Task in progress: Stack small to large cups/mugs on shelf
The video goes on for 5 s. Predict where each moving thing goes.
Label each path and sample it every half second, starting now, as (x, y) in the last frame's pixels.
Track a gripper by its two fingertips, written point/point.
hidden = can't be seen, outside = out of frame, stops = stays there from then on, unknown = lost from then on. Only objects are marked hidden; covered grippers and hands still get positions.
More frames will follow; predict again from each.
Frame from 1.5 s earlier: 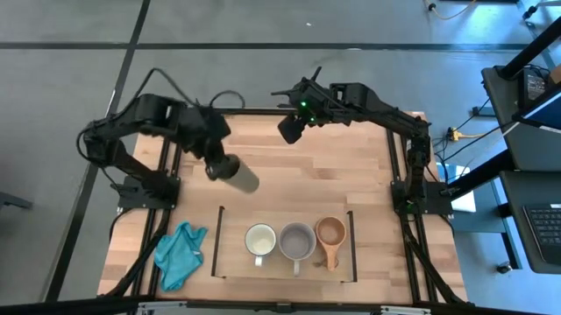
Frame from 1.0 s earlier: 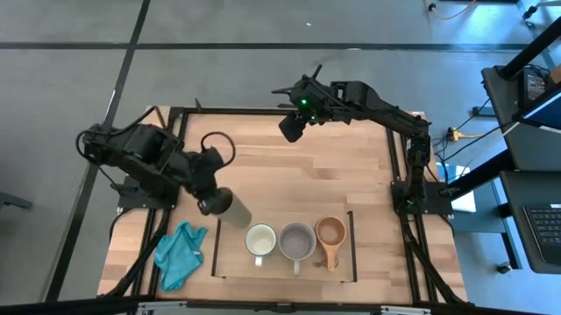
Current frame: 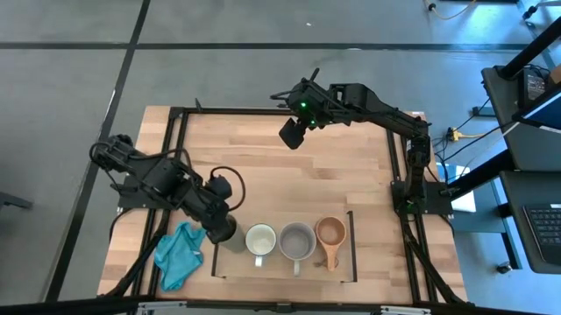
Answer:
robot's left gripper: (221, 220)/(221, 220) (219, 221)/(219, 221) (218, 220)/(220, 222) (215, 224)/(217, 227) (217, 229)/(219, 231) (218, 231)/(219, 233) (220, 231)/(222, 234) (220, 199)/(221, 201) (206, 167)/(204, 171) (203, 191)/(199, 195) (173, 156)/(171, 159)
robot's right gripper: (286, 127)/(294, 117) (284, 131)/(292, 121) (284, 131)/(292, 121) (285, 131)/(292, 121) (285, 131)/(292, 120) (285, 130)/(292, 120) (285, 130)/(292, 120) (277, 134)/(282, 123) (321, 143)/(315, 130) (301, 211)/(293, 193) (364, 174)/(356, 159)

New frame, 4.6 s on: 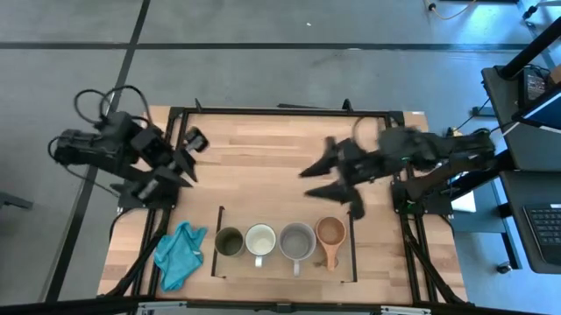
robot's left gripper: (194, 182)/(191, 186) (173, 153)/(171, 157) (195, 160)/(193, 163) (208, 167)/(207, 169) (214, 167)/(213, 170) (222, 175)/(222, 177) stops
robot's right gripper: (303, 201)/(298, 185) (365, 177)/(358, 162) (361, 187)/(354, 173) (359, 189)/(353, 176) (358, 189)/(353, 177) (352, 190)/(349, 177) stops

